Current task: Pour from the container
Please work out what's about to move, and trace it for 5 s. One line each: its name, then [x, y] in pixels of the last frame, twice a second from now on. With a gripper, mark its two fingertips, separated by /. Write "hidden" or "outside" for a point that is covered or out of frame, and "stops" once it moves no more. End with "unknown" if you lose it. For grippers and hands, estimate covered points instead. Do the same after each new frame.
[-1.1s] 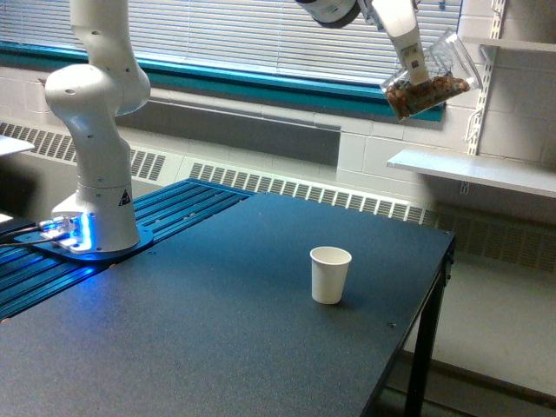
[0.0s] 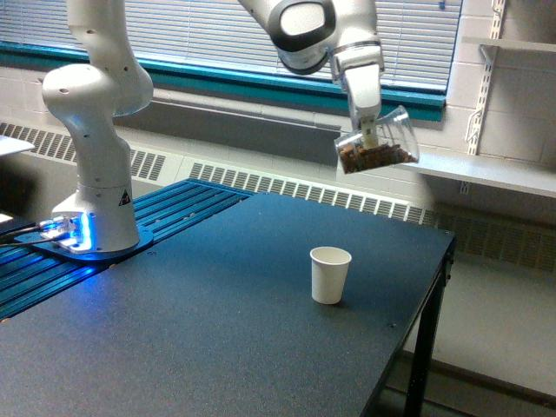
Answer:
clear plastic container: [377, 143] [338, 156] [309, 171] [300, 182] [295, 193] [291, 202] [288, 206] [281, 210] [281, 212] [288, 211] [289, 210]
brown almonds: [372, 158] [333, 170] [305, 184] [295, 195] [290, 205] [286, 214] [283, 218] [276, 220] [274, 223] [283, 223] [284, 223]
gripper: [371, 151]/[371, 152] [334, 163]/[334, 163] [306, 176]/[306, 177] [291, 188]/[290, 188] [287, 199]/[286, 199] [289, 206]/[288, 206] [284, 211]/[283, 211] [278, 213]/[278, 213] [275, 214]/[274, 214] [285, 215]/[284, 215] [284, 213]/[283, 213]

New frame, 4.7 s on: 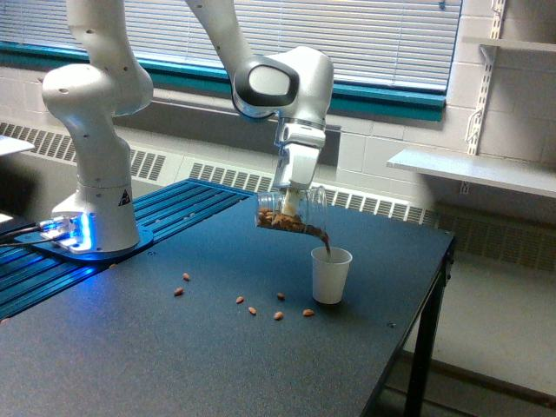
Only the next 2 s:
brown almonds: [288, 222] [281, 223] [280, 222] [286, 222] [321, 244]

